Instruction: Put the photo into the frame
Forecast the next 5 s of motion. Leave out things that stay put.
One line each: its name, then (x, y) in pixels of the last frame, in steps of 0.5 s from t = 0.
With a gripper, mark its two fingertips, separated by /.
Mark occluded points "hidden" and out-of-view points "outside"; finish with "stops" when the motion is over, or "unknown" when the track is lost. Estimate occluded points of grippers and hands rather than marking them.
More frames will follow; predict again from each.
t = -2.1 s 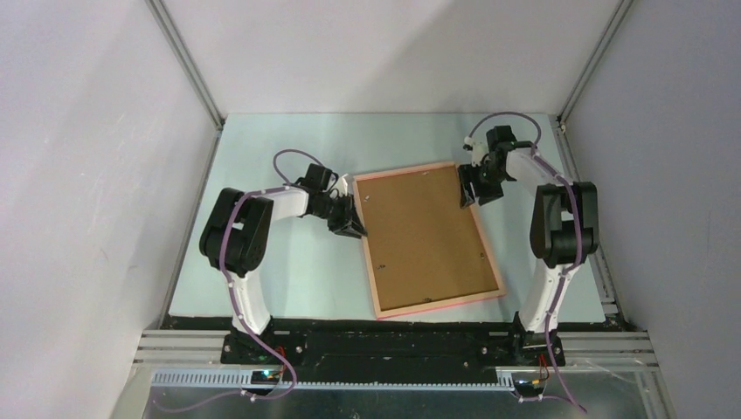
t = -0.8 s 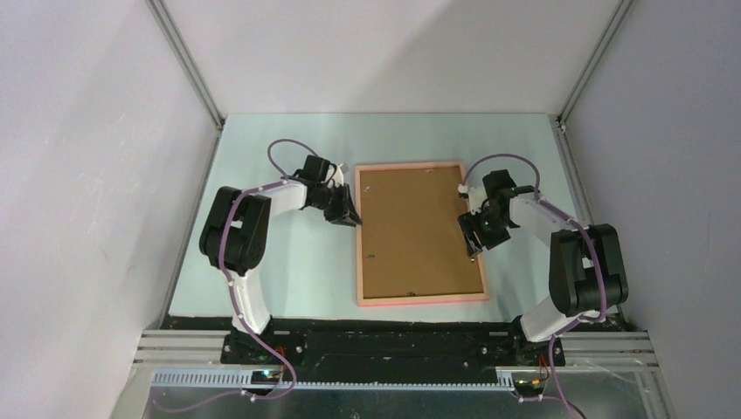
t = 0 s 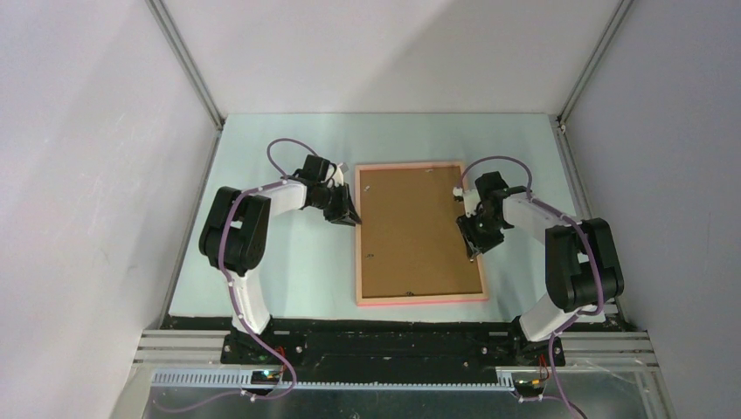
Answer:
robot's left gripper: (356, 223)/(359, 222) (356, 222)/(359, 222) (356, 222)/(359, 222) (355, 222)/(358, 221) (354, 221)/(357, 220) (353, 218)/(355, 218) (345, 212)/(360, 210) (345, 191)/(363, 190) (350, 192)/(366, 192) stops
robot's right gripper: (470, 256)/(481, 252) (474, 255)/(480, 252) (474, 255)/(481, 250) (475, 249)/(489, 244) (467, 224)/(482, 223) (466, 223)/(471, 223) (468, 225)/(469, 225) stops

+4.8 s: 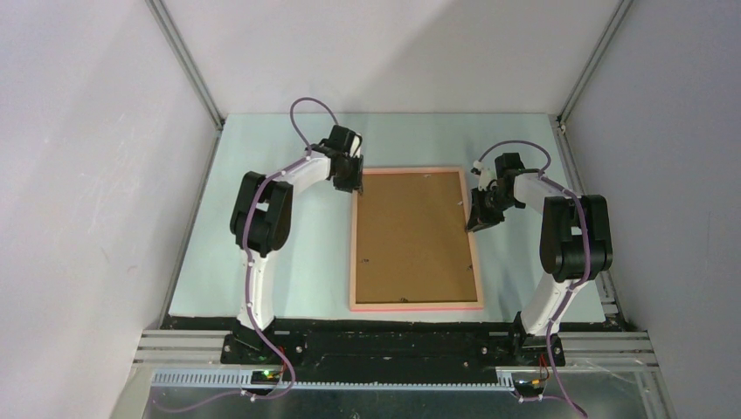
robot's left gripper: (355, 191)/(362, 191) (355, 191)/(361, 191) (353, 193)/(364, 192) (344, 204)/(366, 205) (345, 237)/(367, 246) (350, 245)/(369, 258) (350, 247)/(367, 260) (351, 249)/(365, 259) (352, 249)/(364, 258) stops

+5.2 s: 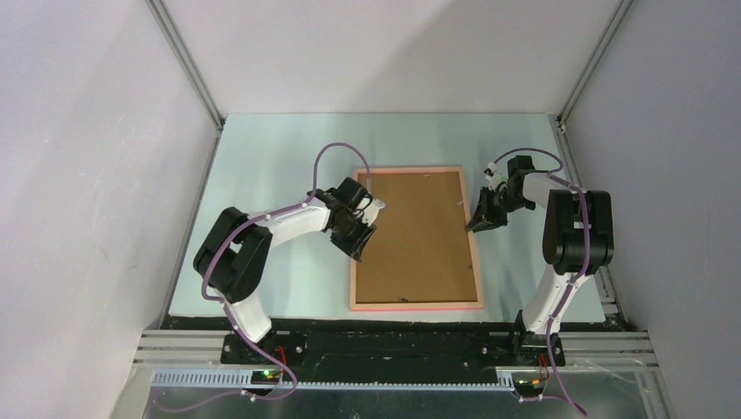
robot's left gripper: (351, 253)/(359, 259) (351, 249)/(363, 257) (351, 248)/(362, 253) (351, 248)/(360, 254) (352, 249)/(360, 255) (352, 251)/(360, 257) (350, 253)/(362, 262) (347, 230)/(363, 238) (349, 237)/(362, 243) (347, 249)/(361, 256) (356, 260)/(368, 268)

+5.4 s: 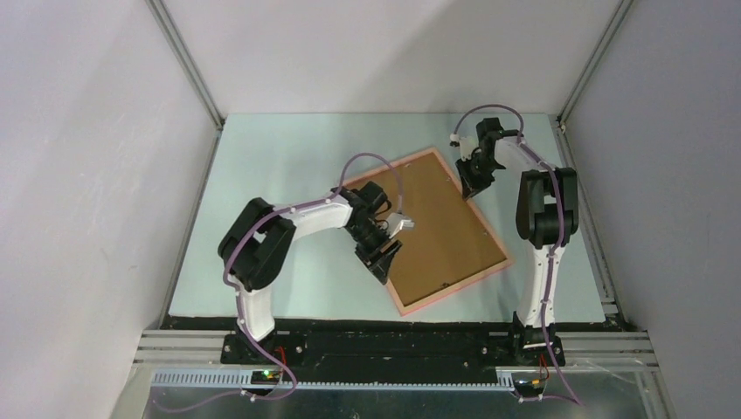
pink wooden picture frame with brown backing: (423, 226) (428, 222) (428, 222) (428, 222) (428, 222) (428, 220) (426, 216) (416, 226) (417, 239) (417, 244) (413, 248)
robot's left gripper: (377, 272)/(386, 282) (401, 277)/(409, 288) (377, 228)/(391, 239) (348, 174)/(369, 183) (349, 178)/(365, 185) (356, 185)/(361, 187) (350, 193)/(351, 194) (334, 223)/(336, 223) (333, 245)/(335, 245) (327, 250)/(341, 253) (336, 218)/(353, 220)
robot's right gripper: (465, 197)/(468, 196) (454, 192)/(465, 185) (454, 191)/(474, 182) (459, 197)/(481, 187) (466, 204)/(487, 196) (469, 208)/(489, 202) (472, 215)/(493, 210) (490, 216)/(515, 214) (488, 229)/(506, 230) (494, 231)/(499, 231) (486, 231)/(490, 231)

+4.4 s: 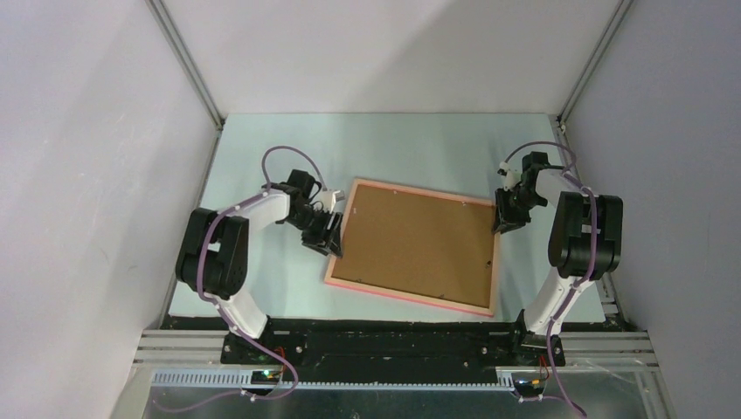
pink wooden picture frame with brown backing: (418, 243) (413, 248) (411, 249) (411, 249) (411, 249) (410, 251) (410, 252) stops
robot's left gripper: (329, 253)/(342, 256) (334, 217)/(351, 220) (336, 219)/(350, 221) (337, 219)/(346, 220) (337, 219)/(345, 220) (336, 223)/(343, 223) (335, 225)/(341, 226) (333, 224)/(343, 225) (335, 222)/(338, 222) (328, 226)/(338, 228) (323, 231)/(334, 235)
robot's right gripper: (493, 231)/(499, 232) (488, 231)/(493, 231) (485, 231)/(489, 231) stops

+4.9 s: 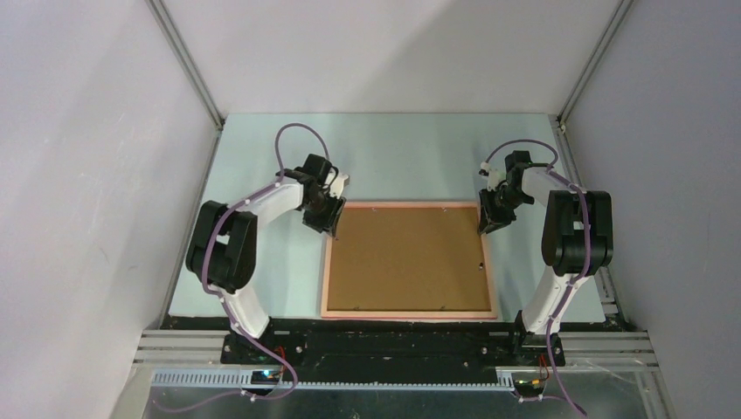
robot's left gripper: (323, 231)/(334, 235) (323, 236)/(333, 239) (328, 232)/(338, 235) (329, 233)/(336, 235) (330, 234)/(336, 235) (328, 234)/(341, 237) (324, 244)/(336, 248) stops
robot's right gripper: (480, 232)/(484, 232) (480, 232)/(484, 232) (480, 232)/(484, 232) (480, 232)/(484, 232) (480, 232)/(484, 232) (479, 233)/(485, 233) (479, 246)/(493, 245) (476, 263)/(488, 261) stops

